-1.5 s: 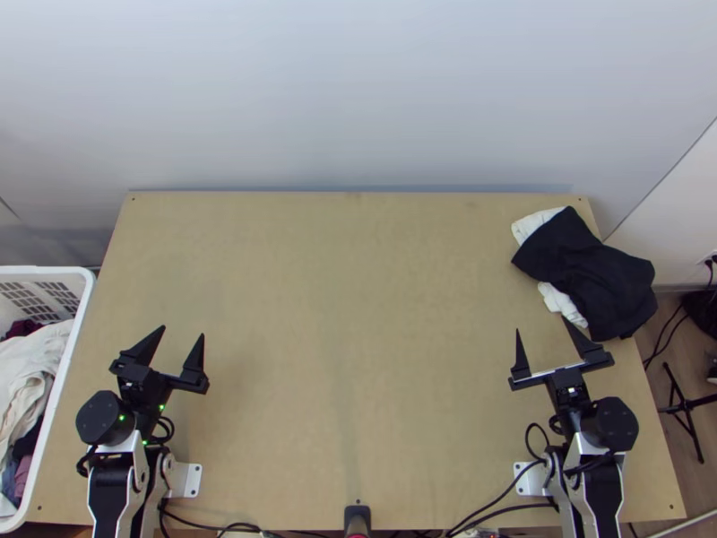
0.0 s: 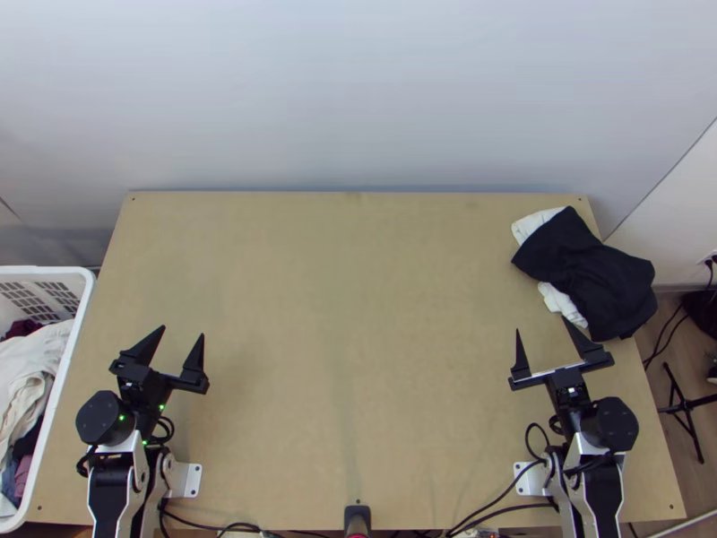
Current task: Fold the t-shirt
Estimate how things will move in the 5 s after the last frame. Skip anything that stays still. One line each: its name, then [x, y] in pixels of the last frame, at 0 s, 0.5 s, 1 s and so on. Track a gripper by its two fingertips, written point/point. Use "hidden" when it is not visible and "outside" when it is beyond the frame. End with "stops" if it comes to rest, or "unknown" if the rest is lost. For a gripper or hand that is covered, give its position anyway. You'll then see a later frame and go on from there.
robot's left gripper: [172, 330]/[211, 339] [172, 330]/[211, 340] [172, 330]/[211, 340] [172, 330]/[211, 339] [179, 331]/[217, 341] [198, 333]/[233, 348] [188, 327]/[226, 341] [99, 309]/[145, 308] outside/[37, 361] outside/[5, 415] outside/[1, 438]
robot's right gripper: [514, 329]/[562, 314] [514, 329]/[562, 314] [514, 329]/[562, 314] [511, 330]/[560, 314] [511, 330]/[559, 314] [507, 331]/[555, 314] [519, 322]/[569, 308] [545, 275]/[597, 266] [571, 249]/[624, 247] [577, 260]/[630, 260] [584, 263]/[637, 266]

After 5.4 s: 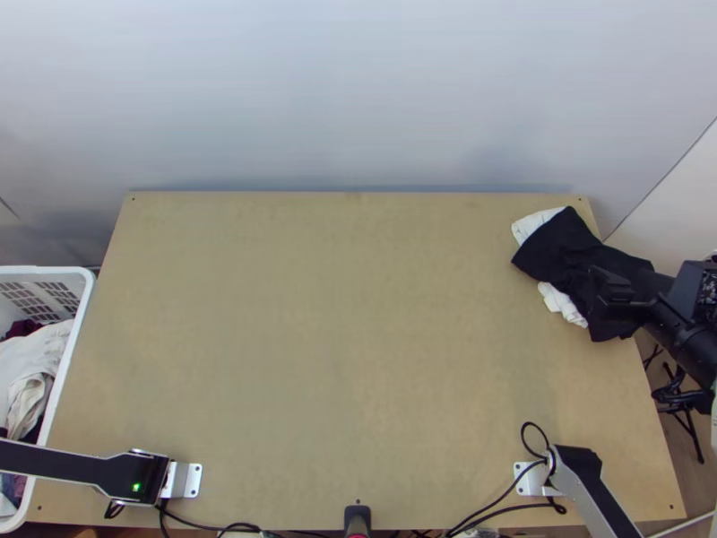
white printed t-shirt: [22, 373] [22, 373] [22, 375] [22, 375] [22, 375] [22, 375] [22, 376] [22, 379] [21, 381] [25, 359] [85, 303]
robot's left gripper: outside/[3, 447] outside outside outside outside outside/[1, 425] outside/[9, 445] outside outside outside [80, 232]/[80, 232]
robot's right gripper: [584, 264]/[638, 267] [585, 266]/[638, 270] [585, 266]/[639, 270] [587, 277]/[640, 283] [584, 286]/[636, 289] [588, 281]/[642, 283] [594, 268]/[652, 271] [592, 265]/[650, 268] [588, 266]/[645, 269] [579, 282]/[634, 284] [582, 322]/[637, 327]

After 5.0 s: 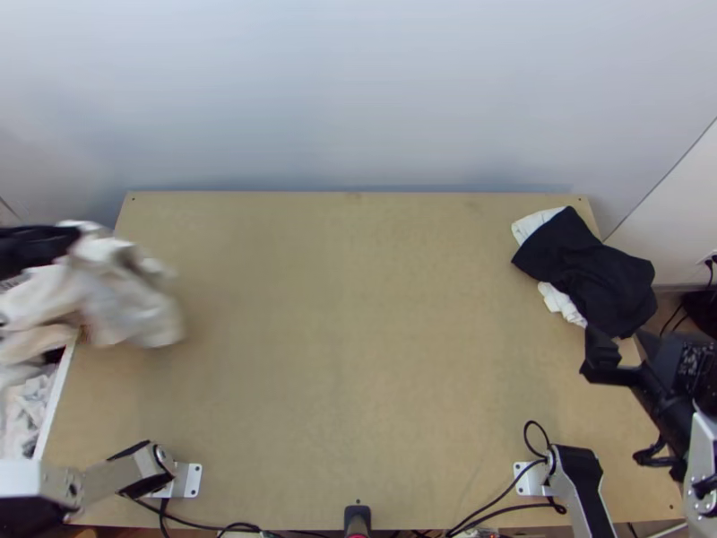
white printed t-shirt: [85, 303] [202, 307] [269, 322] [284, 321] stops
robot's left gripper: [80, 232]/[80, 232] [279, 272]/[279, 272] [391, 278]/[397, 283] [364, 259]/[394, 283] [239, 277]/[272, 301] [145, 315]/[182, 336] [94, 309]/[129, 334] stops
robot's right gripper: [582, 322]/[637, 327] [579, 353]/[633, 362] [578, 362]/[631, 371] [557, 367]/[608, 368] [507, 360]/[550, 343] [459, 377]/[491, 349] [424, 372]/[449, 344] [389, 376]/[407, 354] [376, 365]/[393, 342] [380, 354]/[390, 339] [382, 339]/[384, 337]

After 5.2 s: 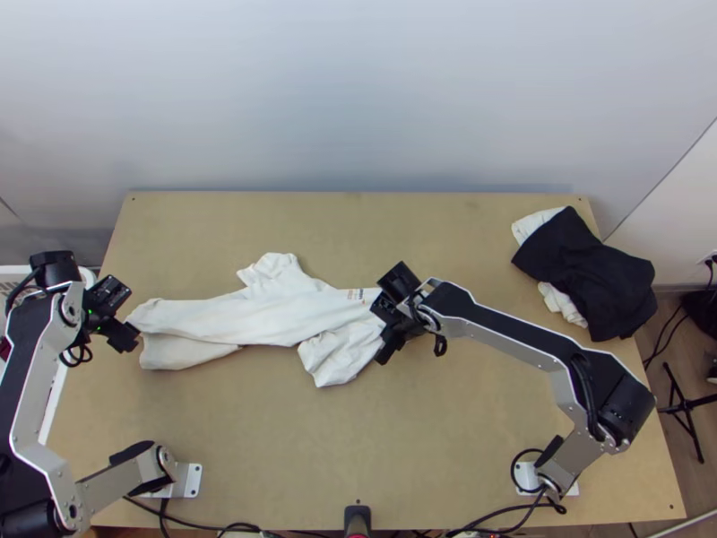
white printed t-shirt: [286, 321] [286, 321] [286, 320] [286, 319] [286, 314] [288, 304] [289, 294] [332, 285] [342, 324] [363, 349] [369, 382]
robot's left gripper: [96, 305]/[129, 331] [108, 299]/[133, 328] [123, 306]/[142, 333] [136, 316]/[143, 325] [140, 307]/[140, 307] [124, 283]/[124, 283] [110, 242]/[110, 242] [65, 227]/[65, 227] [19, 250]/[19, 250] [13, 258]/[13, 258] [48, 329]/[48, 330]
robot's right gripper: [383, 337]/[384, 336] [382, 333]/[382, 333] [383, 331]/[384, 330] [383, 331]/[384, 330] [381, 323]/[382, 322] [391, 299]/[392, 299] [434, 252]/[434, 252] [543, 231]/[543, 231] [657, 265]/[658, 264] outside [659, 341]/[659, 340]

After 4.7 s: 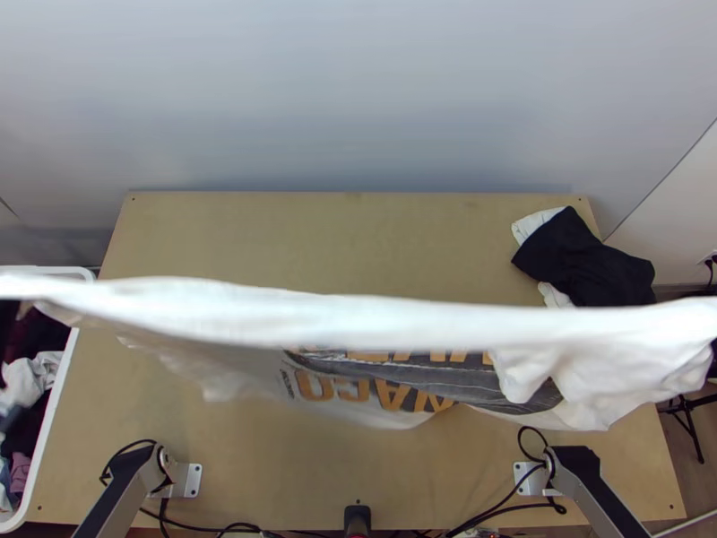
white printed t-shirt: [375, 353] [364, 401] [340, 343] [337, 332] [340, 333] [342, 336] stops
robot's left gripper: [19, 265]/[20, 265] [63, 335]/[63, 336] [115, 239]/[115, 239] [185, 233]/[185, 233] [199, 243]/[199, 243] [215, 288]/[215, 288] [206, 299]/[209, 300] [186, 282]/[221, 295] [186, 288]/[222, 305] [191, 300]/[226, 320] [214, 307]/[246, 329]
robot's right gripper: [706, 295]/[707, 295] [632, 343]/[632, 342] [505, 254]/[506, 253] [469, 229]/[469, 229] [467, 230]/[467, 230] [457, 276]/[457, 276] [462, 295]/[465, 294] [459, 301]/[488, 293] [472, 313]/[505, 302] [495, 343]/[532, 331] [508, 355]/[548, 348]

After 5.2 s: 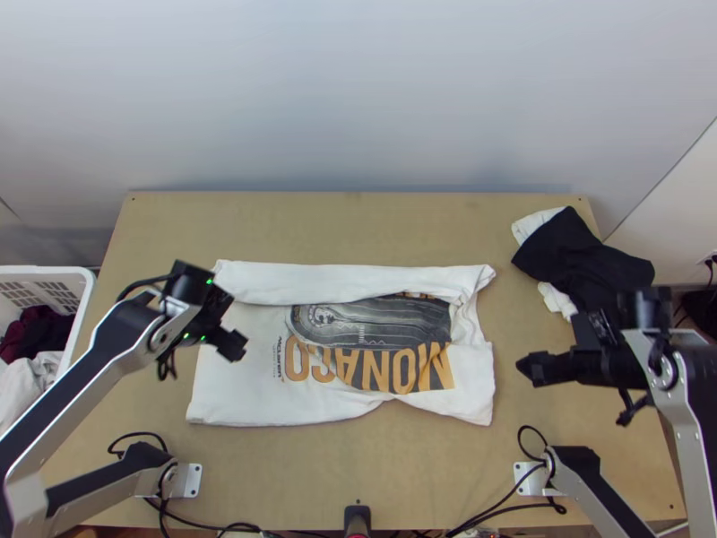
white printed t-shirt: [342, 342] [342, 342] [342, 342] [342, 342] [342, 342] [342, 342] [342, 342] [342, 342] [343, 339] [346, 331] [349, 324]
robot's left gripper: [210, 314]/[242, 338] [193, 354]/[223, 385] [203, 363]/[228, 398] [215, 377]/[231, 415] [212, 390]/[221, 430] [214, 392]/[220, 432] [211, 390]/[218, 429] [211, 386]/[218, 423] [211, 389]/[216, 414] [216, 406]/[216, 406] [203, 371]/[203, 371]
robot's right gripper: [512, 365]/[553, 358] [506, 403]/[545, 391] [492, 410]/[528, 392] [481, 411]/[513, 387] [472, 401]/[503, 379] [468, 394]/[499, 372] [467, 391]/[496, 372] [477, 391]/[492, 381] [478, 384]/[479, 383] [475, 389]/[475, 389] [485, 374]/[485, 373]

